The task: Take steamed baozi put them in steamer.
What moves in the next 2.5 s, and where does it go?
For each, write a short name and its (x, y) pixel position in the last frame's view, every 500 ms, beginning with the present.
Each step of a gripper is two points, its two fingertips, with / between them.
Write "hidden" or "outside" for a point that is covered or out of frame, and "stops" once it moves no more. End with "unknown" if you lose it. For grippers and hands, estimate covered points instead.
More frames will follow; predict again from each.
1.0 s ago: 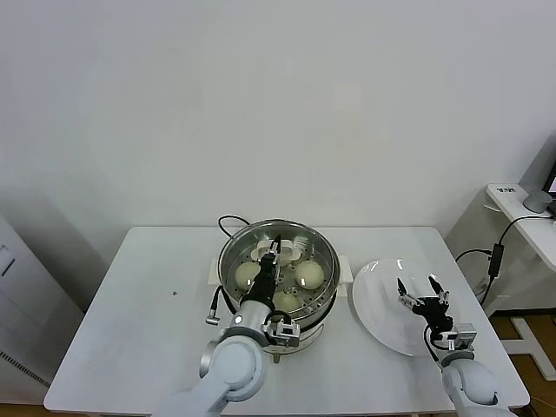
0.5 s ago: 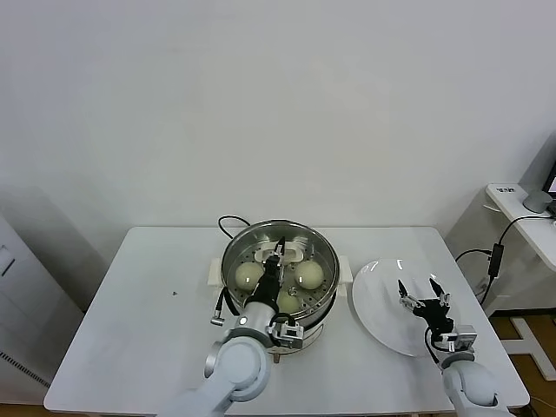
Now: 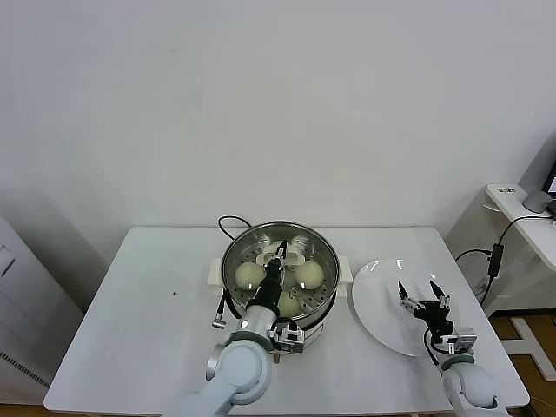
robot's left gripper: (283, 242)/(283, 244) (275, 239)/(277, 249) (270, 233)/(290, 265) (176, 215)/(213, 227) (134, 269)/(168, 268) (131, 287)/(165, 285)
robot's right gripper: (434, 284)/(404, 283) (435, 283)/(405, 283) (429, 278)/(400, 279) (433, 270)/(403, 271) (439, 271)/(407, 272) (441, 278)/(409, 279)

